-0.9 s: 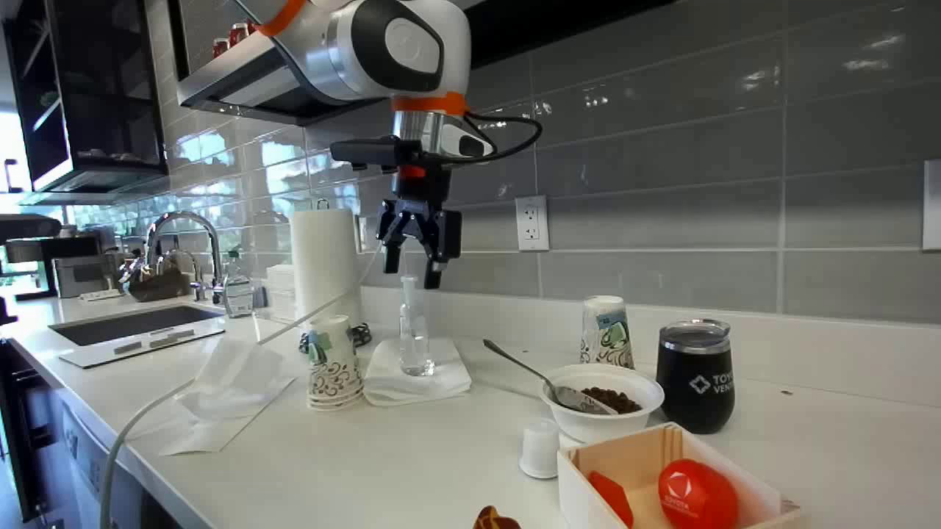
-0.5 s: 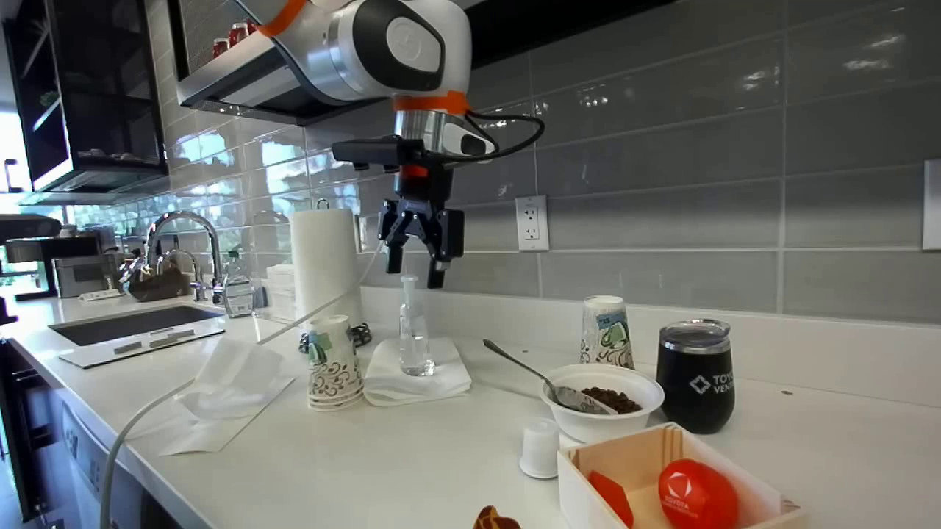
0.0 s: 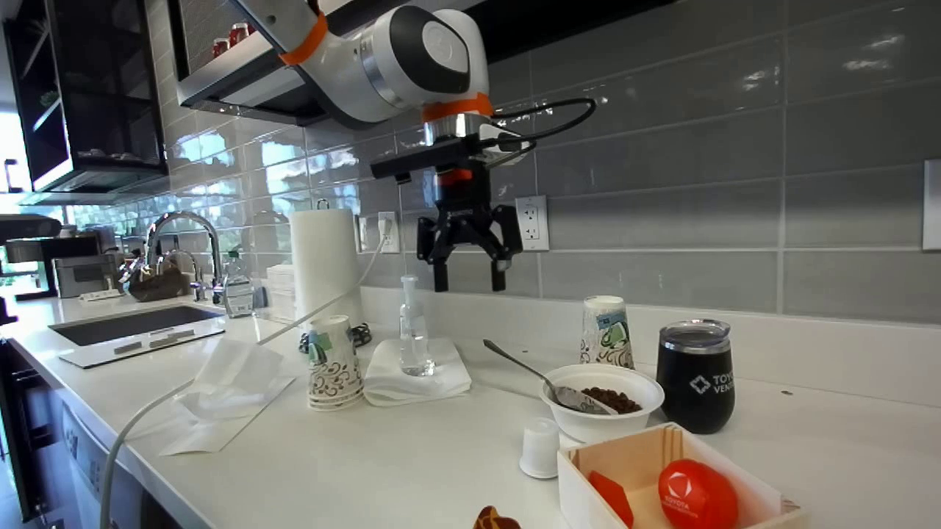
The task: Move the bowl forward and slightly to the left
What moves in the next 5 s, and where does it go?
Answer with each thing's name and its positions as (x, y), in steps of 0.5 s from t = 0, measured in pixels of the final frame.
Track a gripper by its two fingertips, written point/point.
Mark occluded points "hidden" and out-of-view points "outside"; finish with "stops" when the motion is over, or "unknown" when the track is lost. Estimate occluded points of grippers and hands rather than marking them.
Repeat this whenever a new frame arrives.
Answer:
white bowl with brown food: (601, 404) (601, 404) (601, 404) (600, 404) (598, 404) (591, 404) (563, 405) (535, 405) (506, 403) (471, 405) (449, 412)
metal serving spoon: (562, 389) (562, 389) (562, 389) (562, 389) (562, 389) (557, 389) (533, 387) (507, 384) (474, 383) (435, 389) (410, 396)
small white plastic cup: (541, 448) (541, 448) (541, 448) (541, 448) (541, 448) (539, 448) (527, 449) (518, 450) stops
gripper: (497, 290)/(444, 291) (558, 328)/(494, 332) (587, 372)/(523, 375) (590, 401)/(524, 401) (578, 419)/(512, 418) (564, 424)/(498, 421) (543, 418)/(479, 416) (511, 411)/(451, 411) (478, 419)/(415, 416) (448, 433)/(382, 426) (420, 439)/(354, 428)

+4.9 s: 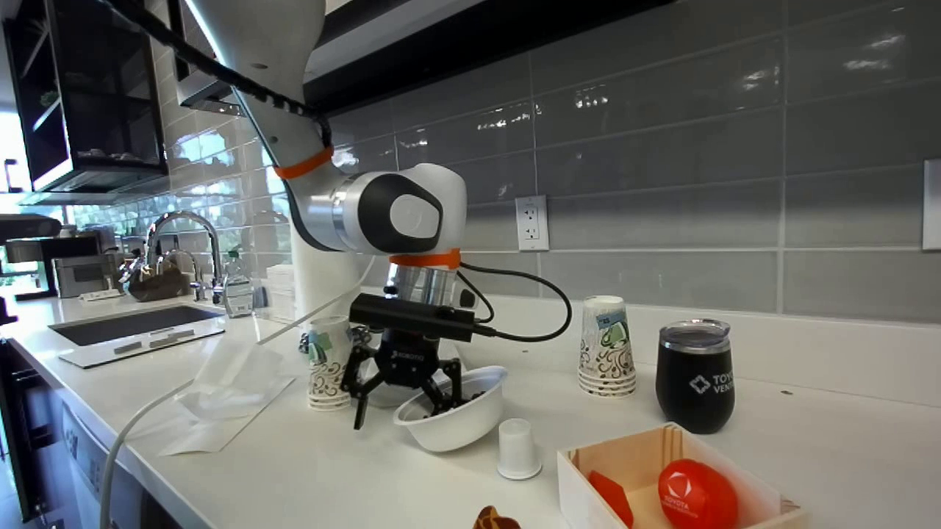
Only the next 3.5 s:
white bowl with brown food: (453, 411) (439, 415) (425, 418) (414, 421) (420, 423) stops
metal serving spoon: (413, 395) (402, 399) (390, 403) (383, 406) (392, 406) (400, 406) stops
gripper: (427, 438)/(362, 428) (404, 441)/(338, 430) (396, 446)/(327, 436) (387, 452)/(318, 438) (396, 439)/(330, 419) (411, 417)/(348, 397) (423, 380)/(369, 360) (434, 345)/(392, 330)

